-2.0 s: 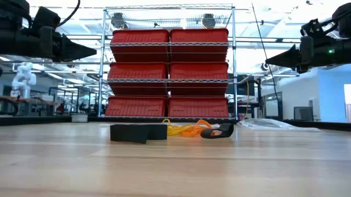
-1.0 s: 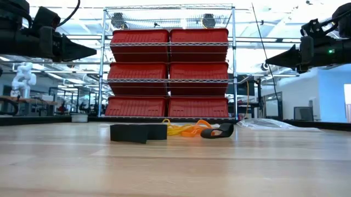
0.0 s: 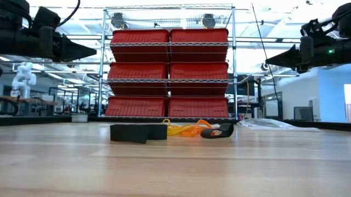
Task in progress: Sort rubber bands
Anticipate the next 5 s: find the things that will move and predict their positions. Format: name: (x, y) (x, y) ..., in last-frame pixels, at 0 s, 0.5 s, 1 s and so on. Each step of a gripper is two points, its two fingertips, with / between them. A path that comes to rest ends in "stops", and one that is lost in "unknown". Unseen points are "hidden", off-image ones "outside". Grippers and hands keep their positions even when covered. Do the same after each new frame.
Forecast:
clear plastic zip bag: (274, 125) (274, 125) (274, 125) (274, 125) (274, 125) (274, 125) (274, 125) (275, 125) (261, 115) (231, 95) (215, 85)
robot's left gripper: (98, 56)/(97, 56) (98, 56)/(97, 56) (98, 50)/(98, 50) (95, 54)/(96, 54) (98, 44)/(98, 43) (98, 45)/(98, 44) (98, 57)/(97, 57) (98, 60)/(98, 59) (100, 51)/(99, 50) (110, 45)/(109, 43) (160, 45)/(158, 41)
robot's right gripper: (265, 63)/(265, 63) (270, 30)/(270, 30) (258, 64)/(258, 65) (257, 80)/(259, 81) (261, 86)/(261, 87) (270, 114)/(270, 113) (265, 126)/(263, 122) (268, 134)/(268, 132) (248, 109)/(248, 109) (221, 59)/(221, 59) (206, 49)/(206, 49)

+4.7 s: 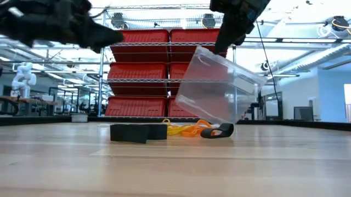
clear plastic zip bag: (218, 86) (213, 85) (207, 83) (207, 98) (209, 117) (209, 124) (208, 124) (217, 125) (234, 126) (240, 125) (238, 123)
robot's left gripper: (127, 42)/(125, 40) (175, 40)/(174, 35) (191, 50)/(191, 45) (193, 50)/(193, 48) (190, 56)/(190, 56) (174, 64)/(174, 64) (159, 57)/(159, 57) (157, 64)/(157, 64) stops
robot's right gripper: (213, 54)/(213, 54) (207, 49)/(207, 49) (206, 49)/(206, 49) (206, 49)/(206, 49) (210, 46)/(210, 49) (216, 106)/(215, 103) (212, 126)/(210, 121) (207, 123)/(207, 119) (208, 124)/(209, 120) (238, 133)/(238, 129) (232, 112)/(231, 110)

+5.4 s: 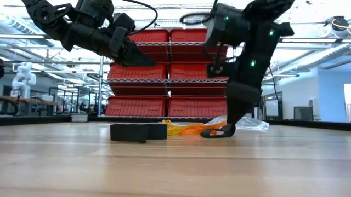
clear plastic zip bag: (238, 123) (231, 122) (222, 99) (211, 78) (209, 77) (209, 78) (211, 80) (209, 82) (207, 85) stops
robot's left gripper: (156, 65)/(156, 65) (156, 65)/(157, 65) (158, 58)/(157, 58) (168, 45)/(164, 42) (177, 42)/(172, 34) (179, 38)/(177, 34) (179, 44)/(179, 44) (179, 46)/(179, 46) (179, 47)/(179, 47) (179, 50)/(179, 50) (178, 52)/(178, 52)
robot's right gripper: (228, 126)/(229, 123) (230, 133)/(230, 133) (226, 73)/(226, 73) (219, 41)/(219, 41) (218, 41)/(218, 41) (217, 40)/(217, 40) (208, 30)/(208, 33) (185, 48)/(187, 53) (182, 48)/(183, 52) (183, 51)/(183, 52) (203, 55)/(203, 55)

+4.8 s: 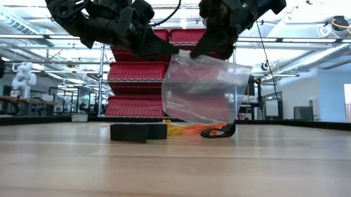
clear plastic zip bag: (206, 88) (208, 86) (208, 87) (207, 87) (207, 87) (206, 88) (206, 88) (205, 88) (207, 87) (202, 89) (197, 88)
robot's right gripper: (192, 56)/(192, 57) (220, 58)/(220, 58) (243, 64)/(243, 65) (220, 33)/(221, 37) (202, 61)/(202, 61) (197, 46)/(197, 46) (199, 49)/(199, 49) (198, 57)/(198, 57) (199, 55)/(199, 55) (198, 58)/(198, 58) (198, 74)/(198, 74)

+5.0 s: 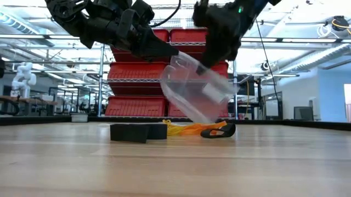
clear plastic zip bag: (197, 88) (191, 87) (184, 84) (186, 78) (182, 70) (173, 65) (183, 70) (197, 75) (198, 76) (191, 85) (178, 88)
robot's left gripper: (178, 54)/(178, 54) (178, 53)/(178, 53) (181, 46)/(181, 46) (183, 40)/(183, 40) (185, 30)/(185, 30) (186, 25)/(186, 25) (186, 27)/(186, 27) (182, 41)/(182, 41) (181, 48)/(181, 48) (172, 54)/(172, 54) (155, 57)/(155, 57)
robot's right gripper: (198, 74)/(198, 74) (185, 65)/(185, 65) (191, 66)/(191, 66) (183, 68)/(186, 71) (185, 61)/(185, 61) (174, 54)/(174, 54) (175, 47)/(178, 54) (188, 42)/(189, 48) (198, 17)/(199, 24) (205, 54)/(205, 60) (174, 98)/(175, 102)

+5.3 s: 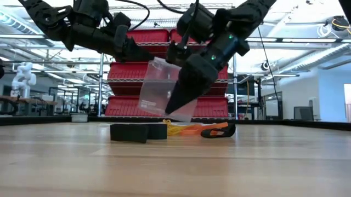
thin yellow rubber band: (175, 128) (176, 128) (160, 105) (154, 76) (150, 48) (161, 40) (172, 33) (176, 33) (181, 38) (180, 43) (178, 48)
robot's right gripper: (166, 111)/(166, 112) (167, 127)/(167, 127) (152, 89)/(152, 89) (153, 47)/(153, 47) (157, 15)/(157, 15) (166, 5)/(166, 5) (174, 11)/(174, 11) (177, 11)/(177, 11) (182, 15)/(182, 15) (182, 18)/(182, 18) (180, 27)/(180, 27)

